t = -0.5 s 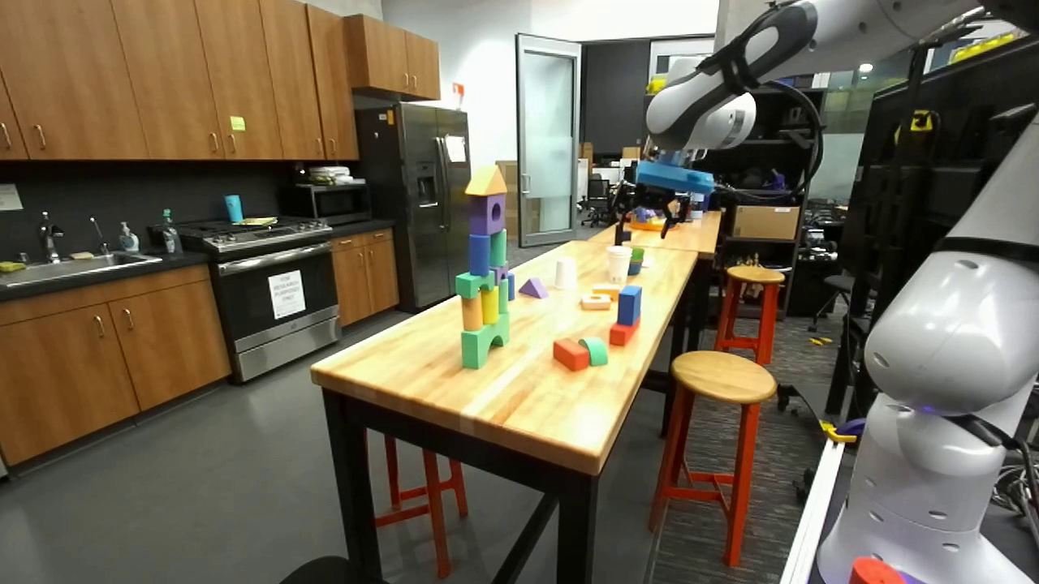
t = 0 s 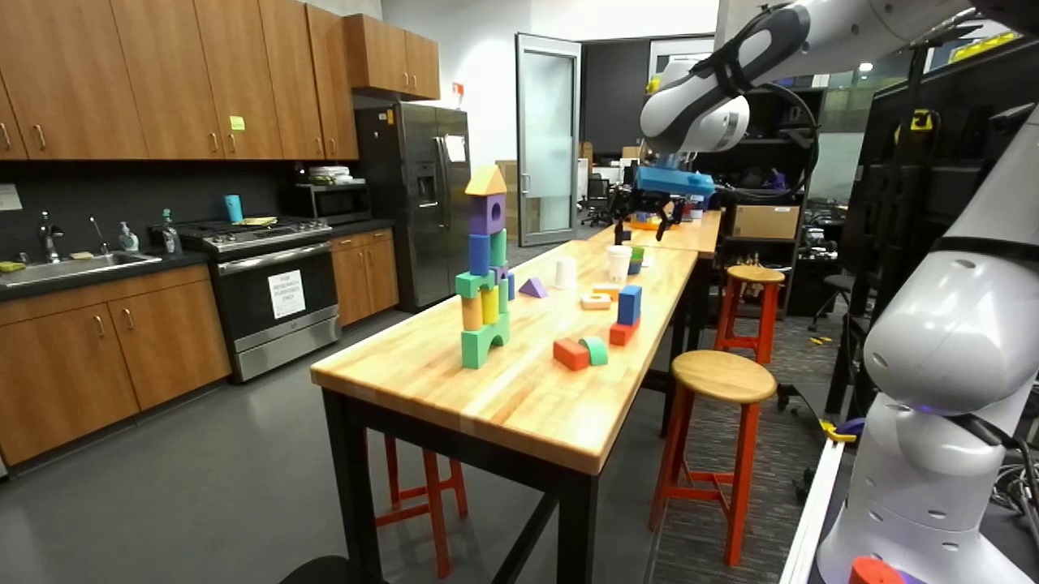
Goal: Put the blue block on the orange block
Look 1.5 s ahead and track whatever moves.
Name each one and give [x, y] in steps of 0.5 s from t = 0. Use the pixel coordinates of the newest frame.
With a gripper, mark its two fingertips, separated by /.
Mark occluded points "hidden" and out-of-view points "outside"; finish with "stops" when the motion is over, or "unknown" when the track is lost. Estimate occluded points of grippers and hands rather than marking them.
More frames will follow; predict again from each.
gripper: [656, 241]/[617, 237] [656, 249]/[622, 250] [673, 253]/[651, 257] [679, 253]/[662, 258]

